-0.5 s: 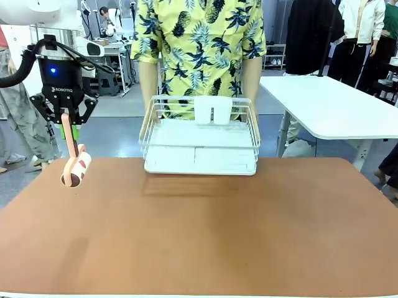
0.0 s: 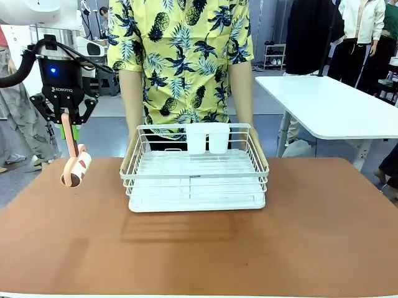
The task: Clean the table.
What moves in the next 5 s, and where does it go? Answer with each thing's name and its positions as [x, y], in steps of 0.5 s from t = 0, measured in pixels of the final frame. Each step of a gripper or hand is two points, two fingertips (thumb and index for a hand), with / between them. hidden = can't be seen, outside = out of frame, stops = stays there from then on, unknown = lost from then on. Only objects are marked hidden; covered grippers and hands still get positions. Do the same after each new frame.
pink lint roller: [75, 156] [75, 156] [75, 156] [80, 151] [87, 145] [93, 141] [94, 145] [96, 150] [99, 155] [105, 159] [98, 169]
hand on the left: [136, 144]/[131, 163] [148, 145]/[143, 156] [161, 146]/[156, 150] [162, 146]/[157, 150] [160, 146]/[155, 150] [159, 147]/[154, 151] [159, 147]/[154, 151] [159, 147]/[154, 151] [160, 147]/[155, 151] [164, 146]/[158, 151] [165, 146]/[160, 150]
hand on the right: [253, 142]/[256, 161] [253, 142]/[256, 154] [253, 142]/[257, 147] [245, 143]/[248, 148] [234, 145]/[238, 150] [226, 147]/[230, 152] [227, 147]/[230, 152] [228, 148]/[230, 152] [229, 148]/[231, 153] [231, 149]/[231, 155] [233, 150]/[232, 156]
robot's left gripper: [75, 138]/[66, 138] [75, 138]/[66, 138] [75, 138]/[66, 138] [75, 138]/[66, 138] [77, 138]/[68, 137] [87, 123]/[80, 126] [87, 123]/[85, 127] [89, 133]/[87, 137] [93, 147]/[91, 152] [100, 149]/[98, 154] [90, 160]/[88, 165]

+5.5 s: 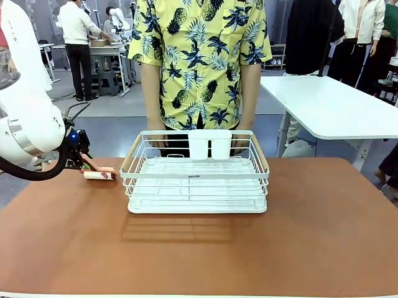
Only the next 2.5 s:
pink lint roller: [98, 171] [96, 181] stops
robot's left gripper: [90, 156]/[85, 170] [75, 161]/[62, 184] [61, 144]/[39, 165] stops

